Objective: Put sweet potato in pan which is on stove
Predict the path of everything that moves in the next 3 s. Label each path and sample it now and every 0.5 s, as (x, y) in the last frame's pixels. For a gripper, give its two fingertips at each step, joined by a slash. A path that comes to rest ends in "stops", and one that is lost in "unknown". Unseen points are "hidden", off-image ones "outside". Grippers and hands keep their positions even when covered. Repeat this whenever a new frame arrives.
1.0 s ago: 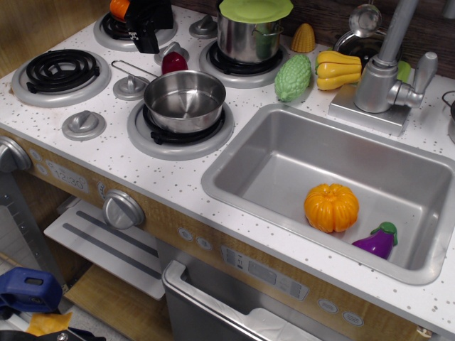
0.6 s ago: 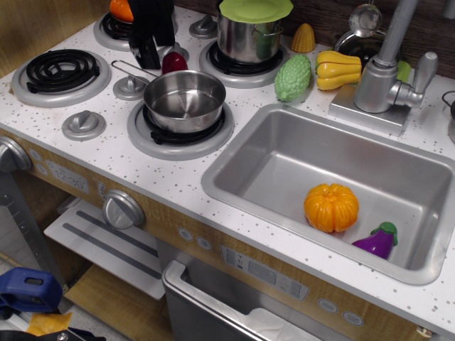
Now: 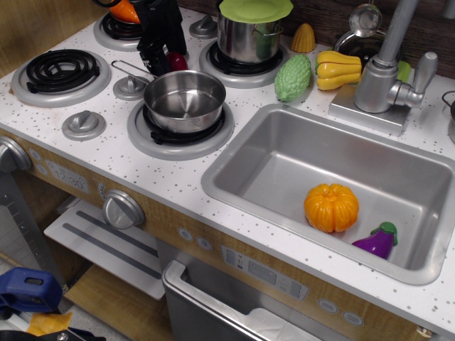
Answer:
dark red toy sweet potato: (175, 67) (178, 65) (178, 66) (186, 33) (182, 18) (190, 57) (191, 85)
black robot gripper: (162, 77)/(179, 55) (169, 76)/(185, 59) (170, 76)/(185, 61) (180, 48)/(193, 31) (177, 33)/(188, 18) (187, 74)/(196, 56) (190, 102)/(196, 83)

